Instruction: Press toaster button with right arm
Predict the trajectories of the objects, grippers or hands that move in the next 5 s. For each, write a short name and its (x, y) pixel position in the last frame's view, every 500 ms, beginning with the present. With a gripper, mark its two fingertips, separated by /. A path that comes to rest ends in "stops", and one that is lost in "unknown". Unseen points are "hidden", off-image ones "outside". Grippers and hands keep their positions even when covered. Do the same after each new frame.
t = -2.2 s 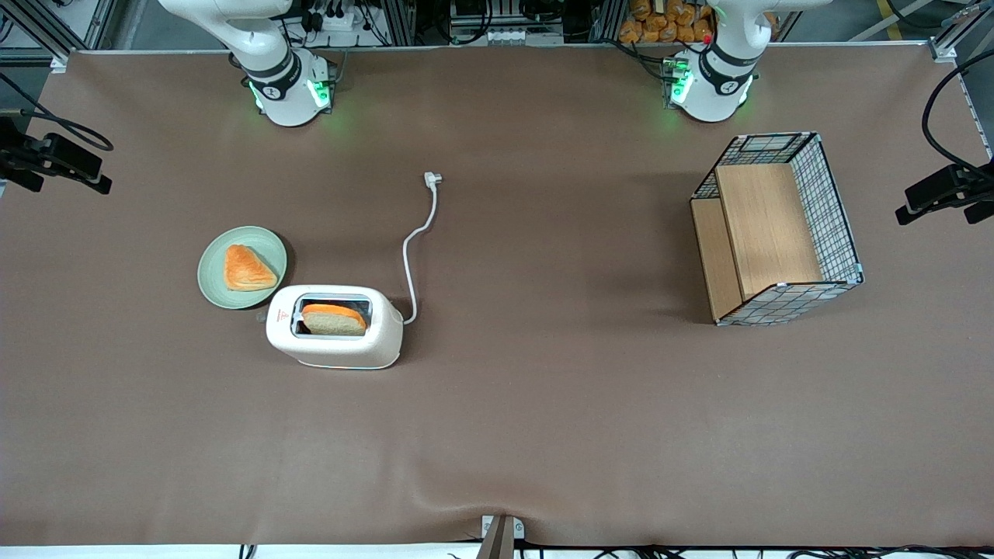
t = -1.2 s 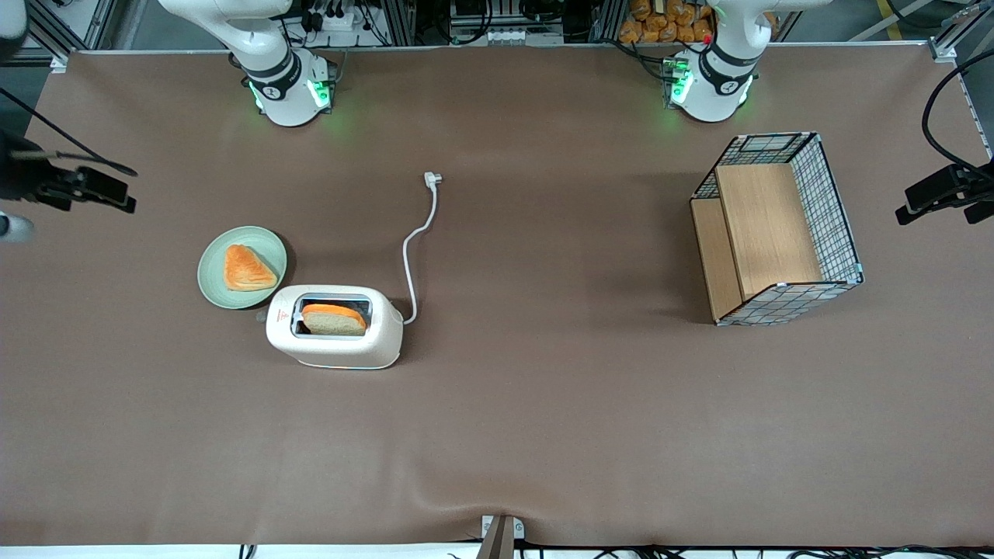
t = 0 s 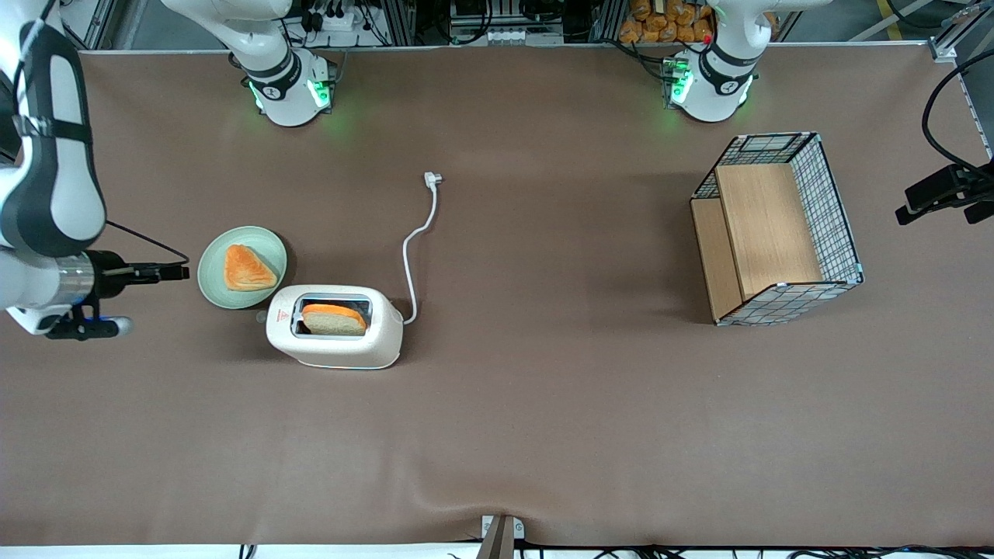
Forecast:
white toaster: (334, 326) (334, 326) (334, 326) (335, 326) (337, 326) (351, 325) (373, 323) (401, 320) (423, 317) (431, 316) (437, 316)
gripper: (154, 275)/(187, 273) (193, 296)/(194, 296) (223, 310)/(224, 310) (244, 318)/(245, 318) (266, 321)/(267, 321) (278, 319)/(278, 319) (304, 317)/(305, 316) (334, 312)/(335, 312) (361, 309)/(361, 309) (363, 308)/(364, 308) (373, 306)/(373, 306)

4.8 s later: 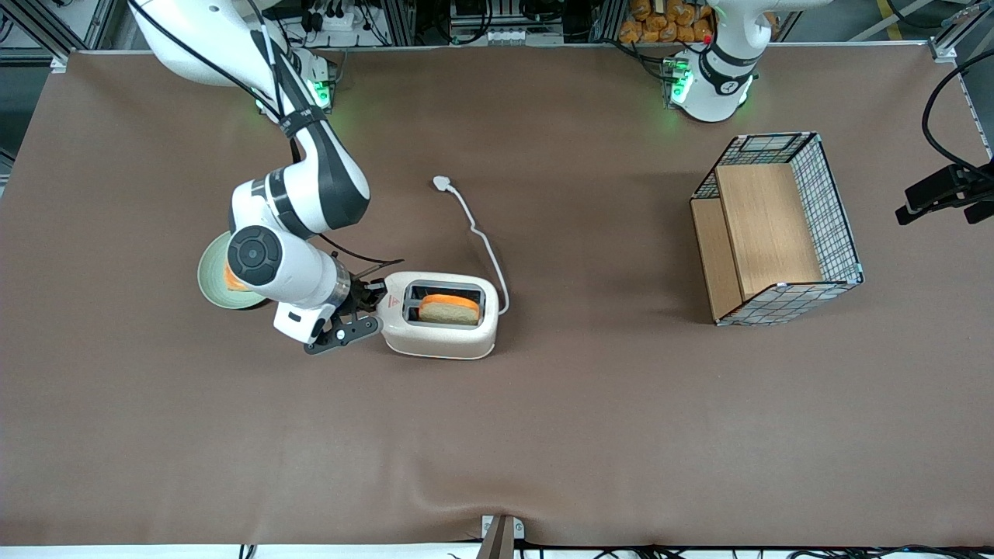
gripper: (372, 307)/(372, 306) (364, 311)/(364, 311) (307, 337)/(332, 329) (226, 339)/(271, 327) (166, 292)/(215, 279) (141, 245)/(190, 235) (99, 225)/(152, 219) (60, 200)/(118, 199) (35, 187)/(97, 187) (27, 175)/(88, 180) (27, 171)/(89, 175)

